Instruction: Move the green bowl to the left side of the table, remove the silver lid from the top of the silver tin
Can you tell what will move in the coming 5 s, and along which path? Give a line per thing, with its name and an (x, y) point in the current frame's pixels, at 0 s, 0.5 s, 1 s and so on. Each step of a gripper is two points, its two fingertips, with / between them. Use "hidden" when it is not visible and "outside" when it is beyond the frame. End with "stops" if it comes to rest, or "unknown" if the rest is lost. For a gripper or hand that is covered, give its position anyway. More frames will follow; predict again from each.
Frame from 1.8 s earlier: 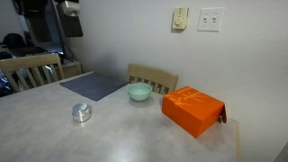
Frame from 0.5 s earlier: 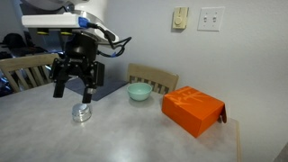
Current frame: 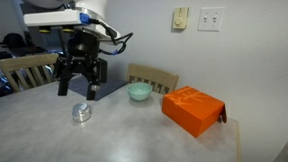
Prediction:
gripper: (91, 101)/(64, 97) (104, 82)/(79, 82) (107, 83)/(81, 82) (130, 78)/(108, 83) (129, 76)/(111, 80) (134, 75)/(118, 81) (135, 79)/(120, 83) (133, 80)/(119, 81) (137, 86)/(123, 87) (135, 94)/(124, 93) (134, 92)/(130, 92)

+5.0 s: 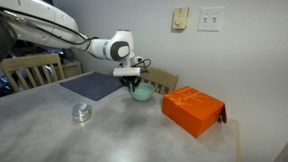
green bowl: (142, 91) (139, 89) (131, 88) (127, 79) (119, 76) (109, 75) (103, 77) (100, 84) (99, 84) (104, 85) (104, 85)
gripper: (134, 92)/(130, 92) (131, 89)/(130, 89) (122, 90)/(121, 90) (116, 84)/(116, 85) (113, 72)/(113, 72) (97, 62)/(97, 63) (92, 84)/(92, 84) (91, 85)/(91, 85) (93, 92)/(85, 93) (103, 86)/(90, 90) (99, 77)/(86, 81)

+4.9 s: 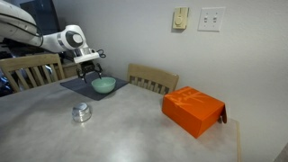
gripper: (100, 79)/(87, 83) (92, 64)/(79, 68) (99, 66)/(86, 70) (111, 66)/(99, 70) (110, 66)/(98, 69) (111, 68)/(100, 69) (108, 71)/(97, 71) (107, 72)/(97, 72) (103, 75)/(94, 75) (97, 73)/(88, 73) (93, 70)/(85, 69)

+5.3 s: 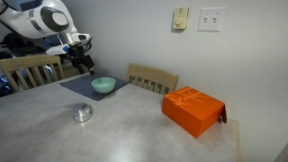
gripper: (93, 74)/(83, 74) (93, 76)/(83, 75) (92, 85)/(86, 82) (84, 91)/(80, 86) (75, 100)/(65, 97) (74, 105)/(58, 102) (79, 104)/(63, 101) (87, 105)/(73, 103) (82, 107)/(70, 102) (84, 105)/(73, 100) (86, 109)/(75, 103)

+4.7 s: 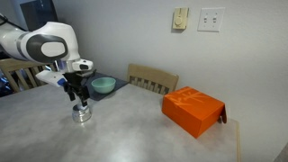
silver lid: (80, 108) (80, 108) (80, 108) (80, 107) (79, 103) (72, 97) (64, 104) (66, 110) stops
gripper: (85, 105)/(74, 100) (85, 110)/(74, 103) (82, 112)/(75, 105) (82, 111)/(76, 106) (79, 106)/(74, 102) (74, 95)/(69, 91) (65, 107)/(59, 103) (68, 114)/(60, 110) (70, 110)/(62, 107) (73, 107)/(61, 105) (70, 97)/(58, 96)

